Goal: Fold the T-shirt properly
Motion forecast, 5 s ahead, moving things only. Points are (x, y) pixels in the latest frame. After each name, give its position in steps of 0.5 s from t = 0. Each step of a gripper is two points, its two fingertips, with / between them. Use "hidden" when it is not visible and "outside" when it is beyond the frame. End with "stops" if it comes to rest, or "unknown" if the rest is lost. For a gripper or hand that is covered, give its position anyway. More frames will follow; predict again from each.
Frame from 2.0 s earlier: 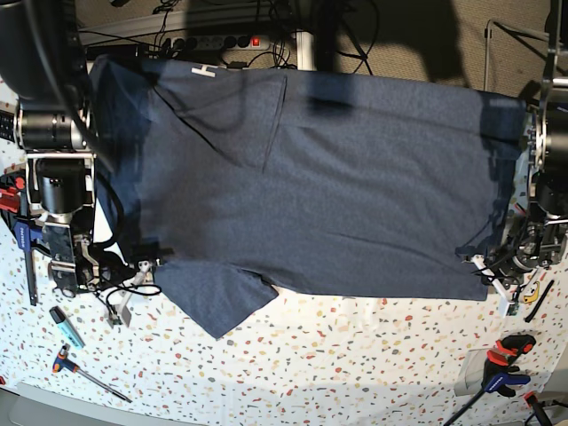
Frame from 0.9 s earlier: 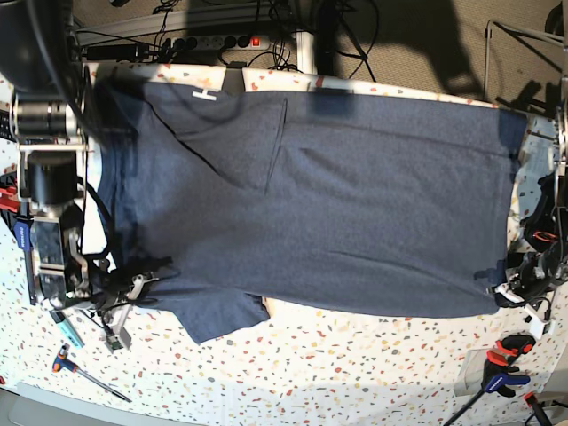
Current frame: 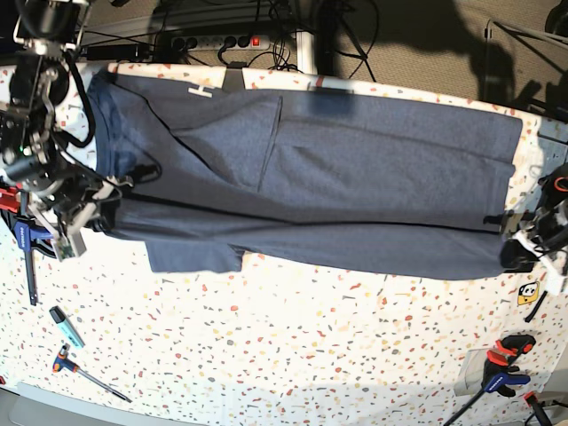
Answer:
dark blue T-shirt: (299, 176) (293, 161) (293, 158) (293, 158) (293, 158) (293, 158) (293, 158) (297, 155) stops
robot's left gripper: (505, 266)/(504, 266) (511, 222)/(510, 222) (519, 205)/(507, 203) (524, 208)/(504, 204) (516, 207)/(497, 203) stops
robot's right gripper: (112, 233)/(110, 234) (115, 179)/(114, 180) (127, 168)/(109, 176) (122, 243)/(99, 249) (165, 241)/(146, 246) (190, 240)/(171, 245) (180, 247)/(178, 248) (209, 196)/(207, 197) (234, 141)/(233, 142) (239, 135)/(237, 137) (254, 126)/(252, 128)

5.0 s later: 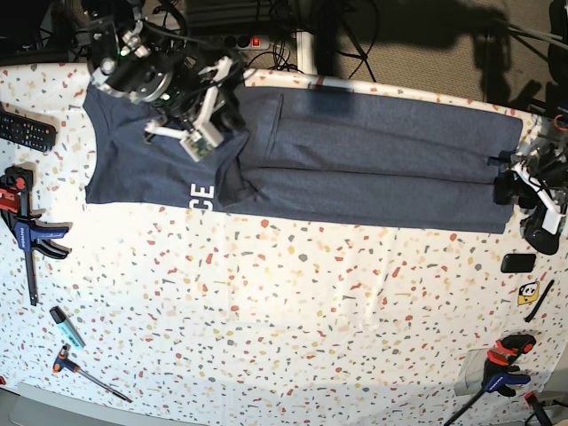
dark blue T-shirt: (298, 154) (298, 154) (298, 154) (298, 154) (298, 153) (299, 153) (333, 153) (322, 152) (302, 151) (285, 152) (274, 153)
robot's left gripper: (517, 207)/(497, 203) (518, 204)/(498, 200) (528, 207)/(508, 202) (525, 192)/(507, 191) (495, 190)/(480, 191) (484, 182)/(483, 182) (529, 189)/(528, 189) (473, 186)/(472, 186) (410, 188)/(409, 188) (363, 165)/(361, 165) (337, 181)/(327, 178)
robot's right gripper: (254, 126)/(252, 128) (278, 110)/(264, 126) (236, 164)/(219, 180) (169, 178)/(151, 188) (171, 177)/(153, 188) (171, 176)/(153, 187) (175, 177)/(157, 188) stops

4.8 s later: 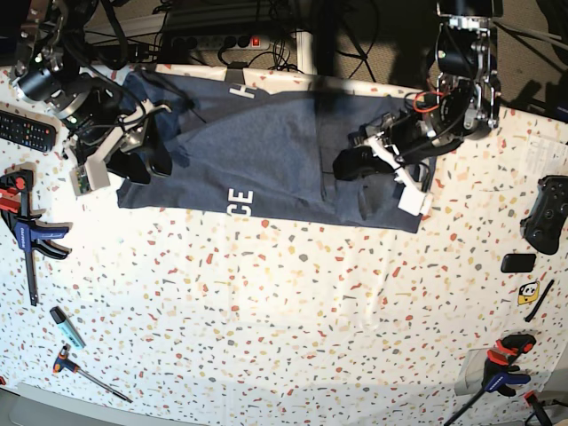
dark blue T-shirt: (274, 153) (273, 154) (273, 154) (273, 154) (273, 154) (273, 154) (273, 154) (275, 154) (276, 154) (302, 159) (327, 164)
robot's left gripper: (336, 172)/(334, 171) (339, 217)/(323, 205) (394, 184)/(378, 171) (381, 135)/(366, 123) (392, 167)/(376, 155) (402, 171)/(385, 160) (402, 171)/(385, 160) (402, 171)/(384, 160) (402, 172)/(385, 160) (419, 171)/(401, 160) (425, 174)/(407, 162)
robot's right gripper: (176, 177)/(158, 187) (176, 177)/(158, 187) (172, 152)/(155, 162) (170, 155)/(153, 165) (164, 150)/(146, 160) (150, 152)/(126, 164) (135, 161)/(114, 166) (162, 151)/(144, 155) (172, 150)/(171, 150) (146, 178)/(144, 178) (268, 186)/(267, 187)

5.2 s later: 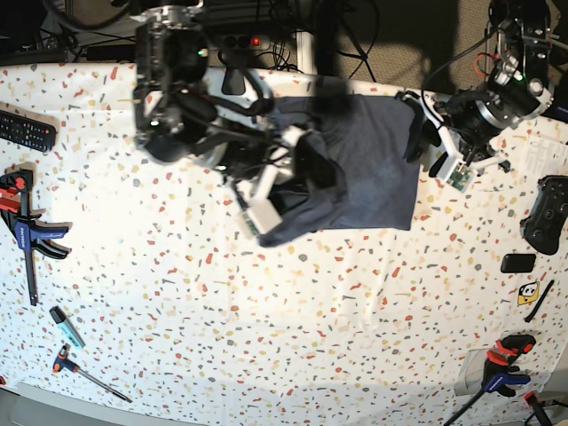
dark blue T-shirt: (337, 166) (353, 167) (370, 167) (381, 167) (375, 164) (369, 161) (368, 162) (364, 170) (360, 178) stops
robot's left gripper: (425, 172)/(408, 160) (449, 175)/(431, 163) (469, 156)/(453, 147) (442, 151)/(426, 142) (437, 150)/(421, 141) (497, 196)/(481, 190) (443, 138)/(434, 133) (401, 127)/(390, 121) (416, 193)/(407, 190) (423, 232)/(419, 231) (421, 161)/(418, 159)
robot's right gripper: (335, 189)/(333, 191) (417, 173)/(416, 175) (418, 173)/(416, 175) (439, 162)/(438, 165) (486, 136)/(474, 159) (411, 226)/(411, 227) (375, 237)/(375, 237) (333, 230)/(332, 230) (294, 215)/(294, 215) (297, 174)/(296, 174) (282, 223)/(282, 223)

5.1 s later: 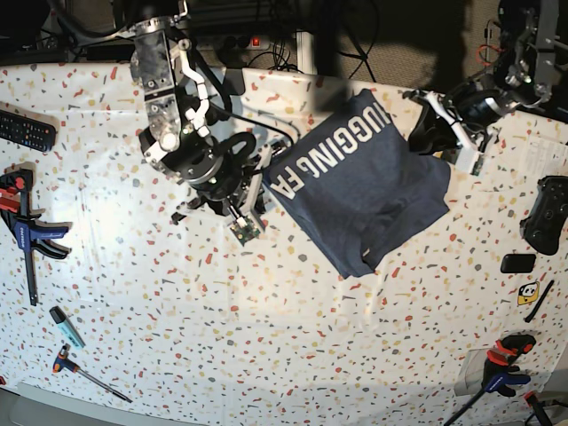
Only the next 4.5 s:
dark blue T-shirt: (360, 183) (357, 186) (356, 192) (357, 198) (362, 201) stops
robot's left gripper: (415, 153)/(411, 151) (422, 193)/(418, 192) (435, 211)/(431, 210) (419, 243)/(416, 242) (428, 260)/(427, 260) (492, 201)/(491, 201) (531, 111)/(530, 111) (503, 32)/(502, 31) outside outside
robot's right gripper: (274, 218)/(274, 218) (278, 210)/(278, 210) (280, 186)/(279, 186) (299, 172)/(298, 172) (293, 181)/(293, 182) (251, 146)/(250, 147) (224, 54)/(223, 54) outside outside outside

